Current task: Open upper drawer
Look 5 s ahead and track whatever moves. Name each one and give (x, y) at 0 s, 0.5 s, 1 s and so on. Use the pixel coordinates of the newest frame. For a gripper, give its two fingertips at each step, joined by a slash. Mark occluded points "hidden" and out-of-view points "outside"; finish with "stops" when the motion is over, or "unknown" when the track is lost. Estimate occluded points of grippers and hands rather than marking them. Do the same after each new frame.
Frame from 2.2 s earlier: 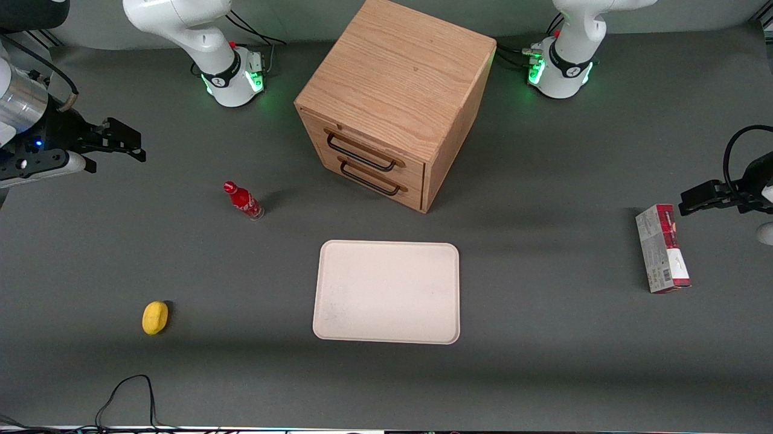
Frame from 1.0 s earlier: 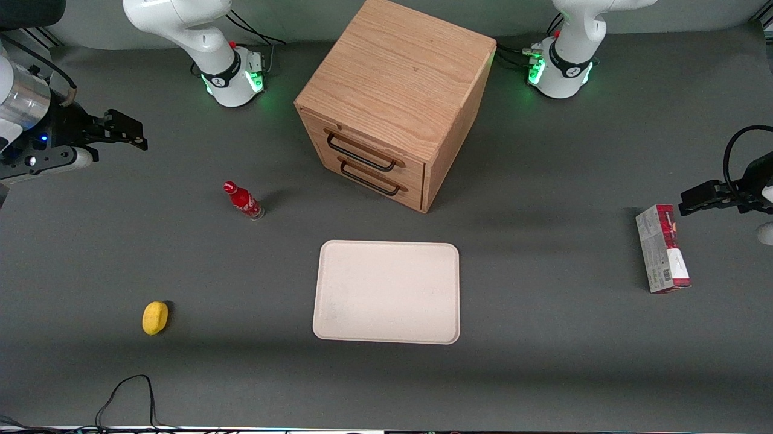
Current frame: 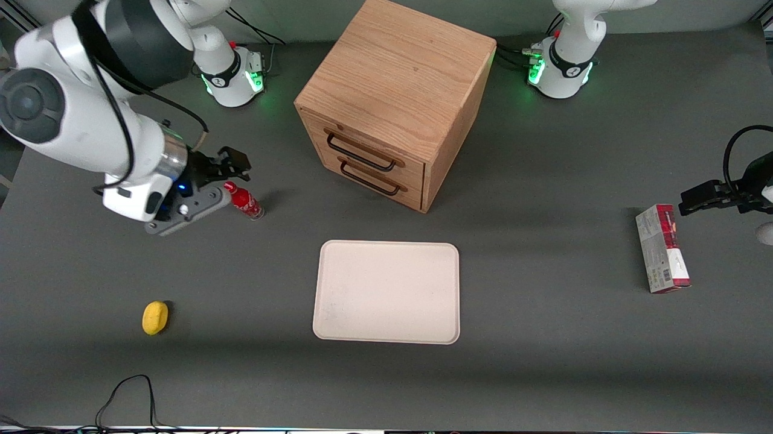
wooden upper drawer with black handle: (386, 110) (386, 110) (386, 110) (386, 110) (386, 110) (386, 110) (386, 110) (386, 110) (383, 116) (378, 124) (371, 135)
gripper: (206, 198)/(246, 177) (263, 200)/(296, 171) (293, 191)/(314, 152) (319, 188)/(337, 149) (338, 186)/(353, 149) (339, 190)/(355, 155) (345, 187)/(360, 153) (345, 190)/(361, 156) (344, 195)/(360, 162) (334, 208)/(352, 175) (325, 218)/(344, 186)

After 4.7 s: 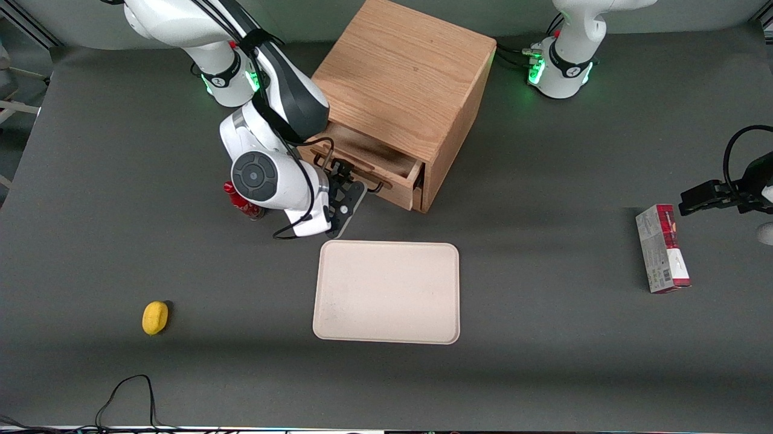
wooden upper drawer with black handle: (376, 128) (368, 140) (360, 154) (355, 163) (350, 172) (346, 180) (342, 187) (338, 192) stops
gripper: (330, 211)/(349, 179) (322, 222)/(342, 190) (315, 240)/(336, 208) (309, 251)/(331, 219) (301, 262)/(324, 230) (295, 268)/(320, 236) (288, 275)/(313, 243) (282, 282)/(308, 250) (277, 289)/(304, 257) (268, 296)/(296, 264) (249, 273)/(278, 239)

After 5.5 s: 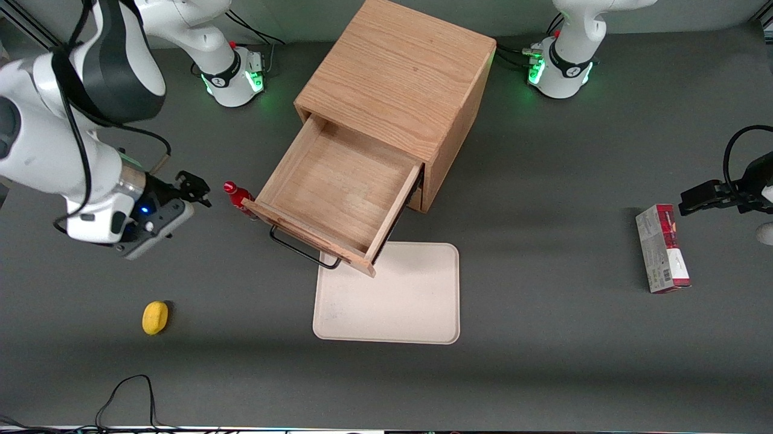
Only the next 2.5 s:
gripper: (171, 233)/(207, 205) (150, 198)/(190, 177) (133, 183)/(176, 172) (127, 174)/(170, 165) (104, 174)/(146, 168) (115, 178)/(158, 171)

